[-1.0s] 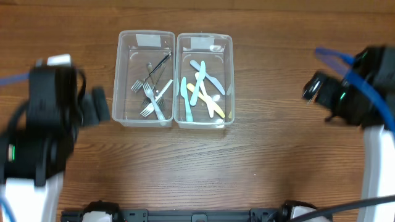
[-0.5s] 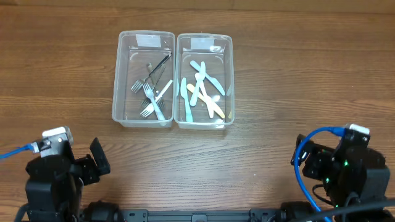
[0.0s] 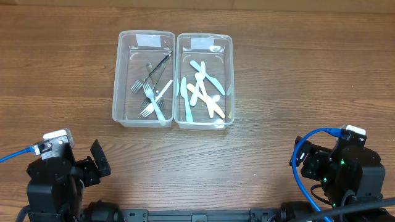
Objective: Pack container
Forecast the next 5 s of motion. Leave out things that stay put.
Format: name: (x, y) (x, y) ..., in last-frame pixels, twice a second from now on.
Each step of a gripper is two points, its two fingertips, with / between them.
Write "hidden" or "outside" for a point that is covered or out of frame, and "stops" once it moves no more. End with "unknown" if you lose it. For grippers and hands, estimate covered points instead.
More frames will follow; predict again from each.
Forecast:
robot's left gripper: (55, 153)/(97, 143) (55, 153)/(97, 143) (56, 154)/(97, 143) (56, 154)/(97, 143) (56, 154)/(97, 143) (56, 154)/(97, 143) (57, 141)/(98, 133) (79, 120)/(116, 118) (93, 122)/(128, 124) (96, 121)/(131, 125) (96, 121)/(131, 125)
robot's right gripper: (297, 139)/(333, 149) (302, 135)/(338, 145) (294, 118)/(327, 122) (279, 122)/(310, 124) stops

